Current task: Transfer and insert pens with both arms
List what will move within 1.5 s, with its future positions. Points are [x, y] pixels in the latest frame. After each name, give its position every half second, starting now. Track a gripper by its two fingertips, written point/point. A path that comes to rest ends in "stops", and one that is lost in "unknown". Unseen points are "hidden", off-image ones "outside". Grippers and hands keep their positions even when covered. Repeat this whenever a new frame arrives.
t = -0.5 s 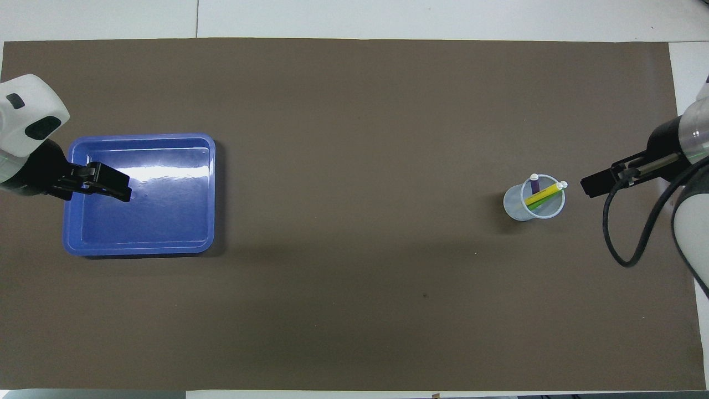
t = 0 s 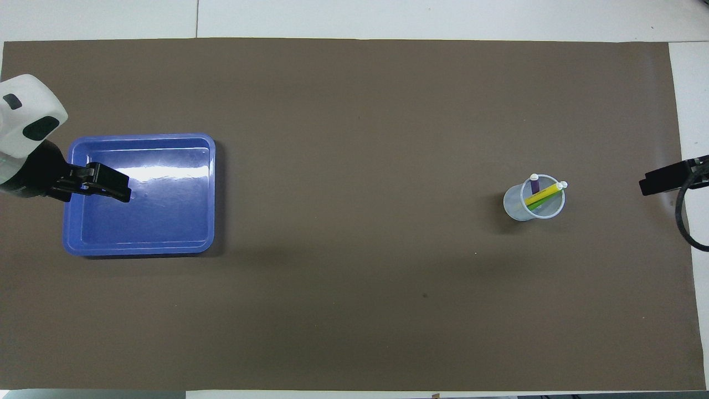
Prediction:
robot's right gripper: [707, 175]/[645, 188] [707, 180]/[642, 182] [699, 178]/[638, 179] outside/[657, 178]

